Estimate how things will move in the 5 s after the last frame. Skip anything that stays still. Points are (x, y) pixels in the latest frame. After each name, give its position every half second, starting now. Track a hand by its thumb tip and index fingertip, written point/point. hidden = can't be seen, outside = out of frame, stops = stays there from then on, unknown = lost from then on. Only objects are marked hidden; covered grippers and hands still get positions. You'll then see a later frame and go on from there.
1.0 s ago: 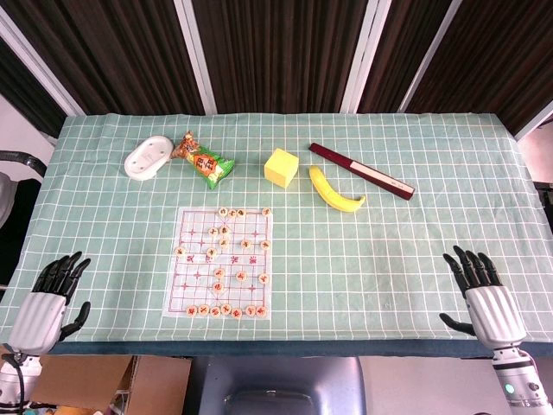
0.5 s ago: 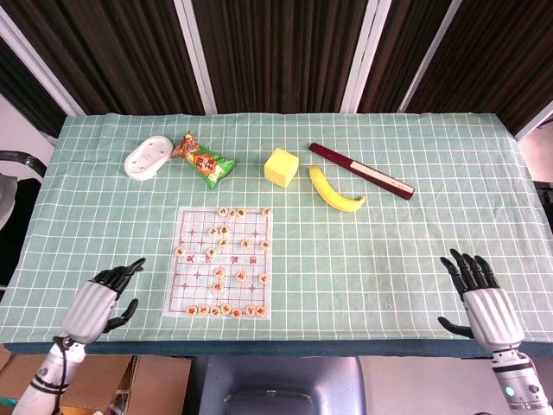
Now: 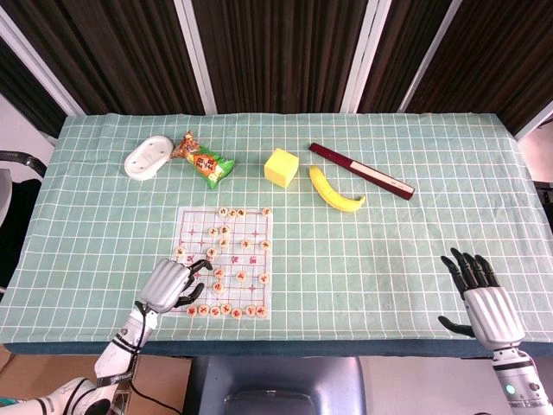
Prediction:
round wooden chess piece with red character: (218, 287) (218, 287) (218, 287) (218, 287) (218, 287) (216, 289) (219, 281) (221, 255) (221, 234) (223, 236) (223, 240)
left robot hand: (202, 284)/(211, 267) (220, 295)/(230, 275) (218, 297)/(229, 277) (216, 297)/(227, 279) (215, 296)/(225, 279) (214, 296)/(220, 282) (216, 289)/(222, 275) (219, 263)/(224, 249) (221, 242)/(225, 228) (222, 244)/(226, 230) (222, 247)/(226, 234)
right robot hand: (439, 317)/(442, 257) (437, 319)/(439, 259) (435, 323)/(436, 262) (434, 326)/(432, 265) (433, 326)/(431, 265) (433, 326)/(430, 265) (431, 327)/(430, 266) (433, 325)/(431, 265) stops

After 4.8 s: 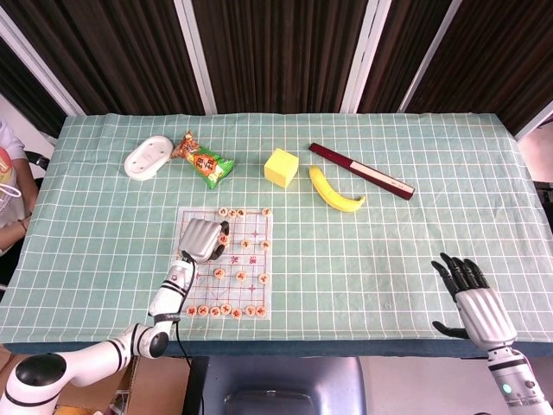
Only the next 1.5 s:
left robot hand: (222, 246)/(226, 233) (221, 247)/(226, 234) (224, 247)/(232, 227) (158, 278)/(165, 239)

